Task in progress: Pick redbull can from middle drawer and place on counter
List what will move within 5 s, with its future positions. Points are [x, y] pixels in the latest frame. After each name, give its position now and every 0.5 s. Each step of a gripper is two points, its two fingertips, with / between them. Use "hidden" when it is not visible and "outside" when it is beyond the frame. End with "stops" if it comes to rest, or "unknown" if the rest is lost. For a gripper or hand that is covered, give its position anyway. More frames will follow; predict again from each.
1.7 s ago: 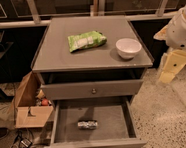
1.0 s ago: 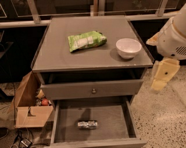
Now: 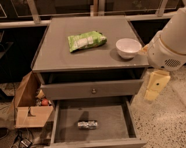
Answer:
robot gripper with yellow fingers: [148, 102]/[147, 89] [133, 118]/[132, 103] [124, 125]/[123, 110] [117, 129]/[117, 113] [110, 137]/[110, 121] [106, 136]/[106, 120] [102, 134]/[103, 119] [98, 131]/[99, 115] [94, 131]/[96, 115] [89, 133]/[91, 117] [86, 134]/[88, 119]

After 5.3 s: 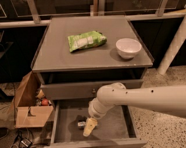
robot gripper with yellow fingers: [86, 135]/[88, 120] [85, 136]/[88, 120] [85, 135]/[87, 119] [85, 135]/[87, 120] [84, 135]/[87, 120] [84, 135]/[86, 120] [84, 135]/[86, 120] [84, 136]/[86, 121] [84, 134]/[86, 121] [85, 132]/[86, 122] [85, 129]/[87, 123]

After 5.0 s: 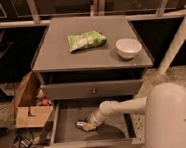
silver and blue Red Bull can: [86, 126] [87, 125] [87, 125] [87, 122] [86, 121] [82, 121] [78, 121] [78, 118] [76, 109] [75, 102] [76, 99]
robot gripper with yellow fingers: [85, 129]/[87, 123] [85, 129]/[87, 123] [85, 129]/[87, 122] [85, 127]/[86, 119] [84, 126]/[85, 118] [81, 127]/[81, 118] [77, 127]/[77, 119] [76, 124]/[77, 115] [74, 116]/[75, 108] [74, 108]/[74, 100] [74, 106]/[75, 97]

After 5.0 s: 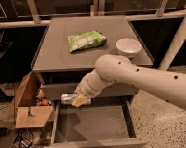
silver and blue Red Bull can: [76, 99] [79, 90] [80, 87] [81, 79] [82, 72] [82, 64] [81, 60] [81, 57] [82, 56] [83, 54] [83, 53]
robot gripper with yellow fingers: [74, 106]/[75, 97] [77, 96]/[78, 87] [78, 93]/[79, 84] [79, 86]/[80, 78] [81, 78]/[82, 70] [80, 71]/[81, 62] [79, 67]/[80, 59] [79, 63]/[80, 56] [80, 61]/[81, 54] [81, 59]/[81, 52] [81, 58]/[82, 51]

